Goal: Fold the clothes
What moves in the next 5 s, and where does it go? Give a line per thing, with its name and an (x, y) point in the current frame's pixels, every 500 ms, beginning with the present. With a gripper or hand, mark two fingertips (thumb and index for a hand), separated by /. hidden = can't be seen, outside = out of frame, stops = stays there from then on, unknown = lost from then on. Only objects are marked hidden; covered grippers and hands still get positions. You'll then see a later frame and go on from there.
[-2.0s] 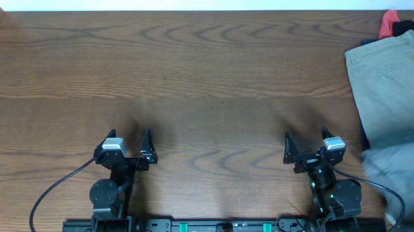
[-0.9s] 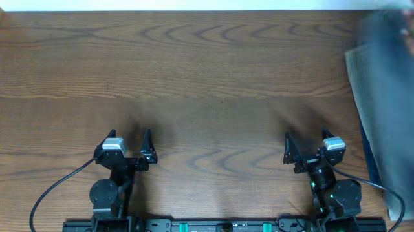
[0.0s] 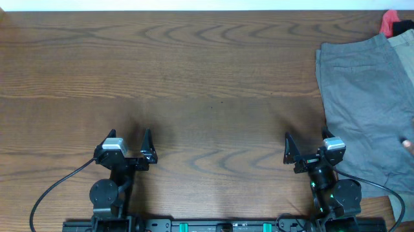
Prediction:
gray shorts: (367, 115) (367, 115) (366, 106) stops
human hand: (404, 142)/(413, 121) (396, 123)/(413, 110) (377, 116)/(397, 86) (409, 119)/(413, 113) outside outside outside outside outside outside outside

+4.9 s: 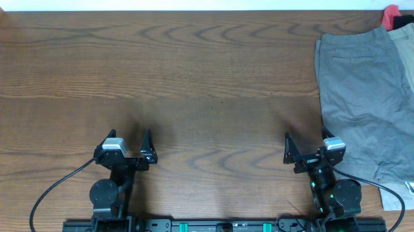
gray shorts: (366, 106) (366, 106) (366, 106) (366, 106) (366, 106) (366, 106) (366, 106) (366, 106) (366, 106) (364, 105) (317, 102)
robot's right gripper: (288, 133)/(321, 128) (288, 133)/(321, 128) (288, 131)/(321, 125) (304, 127)/(340, 117) (309, 57)/(357, 50) (317, 26)/(355, 19) (304, 50)/(334, 46) (308, 56)/(325, 56) (318, 57)/(318, 57) (325, 35)/(325, 35) (251, 29)/(251, 29)

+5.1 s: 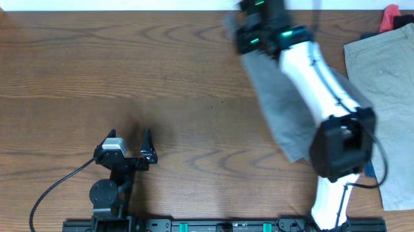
gray shorts: (305, 101) (252, 102) (236, 103) (234, 103) (234, 103) (234, 99) (234, 94) (242, 88) (246, 86) stops
robot's right gripper: (225, 41)/(225, 41) (167, 91)/(169, 90) (220, 74)/(245, 67) (309, 84)/(341, 98) (296, 99)/(321, 114) (299, 95)/(311, 103) (304, 73)/(304, 73) (316, 48)/(324, 52) (298, 46)/(324, 58) (255, 91)/(278, 97) (275, 111)/(279, 113)

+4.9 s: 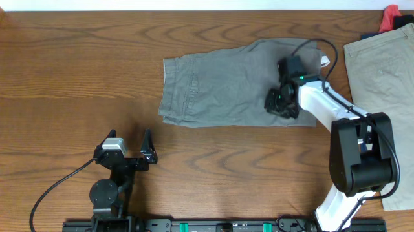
robot's left gripper: (117, 130)/(150, 133) (117, 130)/(150, 133) (111, 125)/(146, 129) (114, 103)/(150, 109) (134, 73)/(163, 74) (139, 61)/(165, 59) (159, 81)/(180, 78) (163, 89)/(186, 86) (169, 86)/(191, 83) (183, 89)/(190, 89) (181, 90)/(182, 90)
robot's right gripper: (271, 111)/(276, 113) (300, 114)/(300, 114) (286, 73)/(311, 87) stops

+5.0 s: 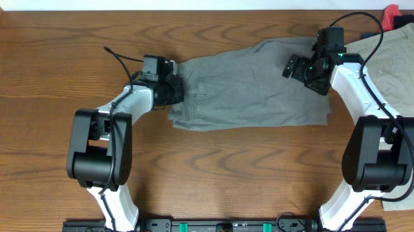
gray shorts: (254, 87) (202, 89) (195, 83) (202, 79) (204, 79) stops
robot's left gripper: (181, 90)/(182, 90) (128, 92)/(129, 92) (130, 50)/(130, 50) (194, 45)/(195, 45) (218, 61)/(220, 62) (209, 58)/(231, 62) (229, 66)/(231, 67) (247, 93)/(249, 93) (239, 52)/(241, 52) (236, 57)/(239, 58) (227, 56)/(243, 61)

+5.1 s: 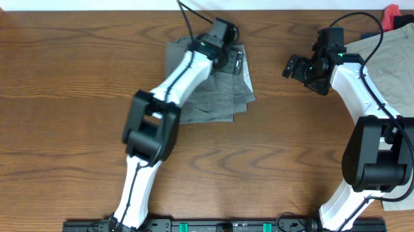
gray shorts: (206, 79) (206, 79) (206, 79) (208, 79) (163, 69) (89, 63) (105, 47) (104, 42) (97, 48) (84, 53) (85, 43)
robot's left gripper: (219, 54)/(242, 61) (142, 50)/(170, 47) (156, 83)/(176, 79) (178, 79)/(180, 79) (123, 68)/(124, 68) (71, 82)/(71, 81) (112, 66)/(114, 61) (104, 60)/(104, 58) (85, 78)/(85, 78) (71, 80)/(71, 79) (87, 58)/(87, 56)

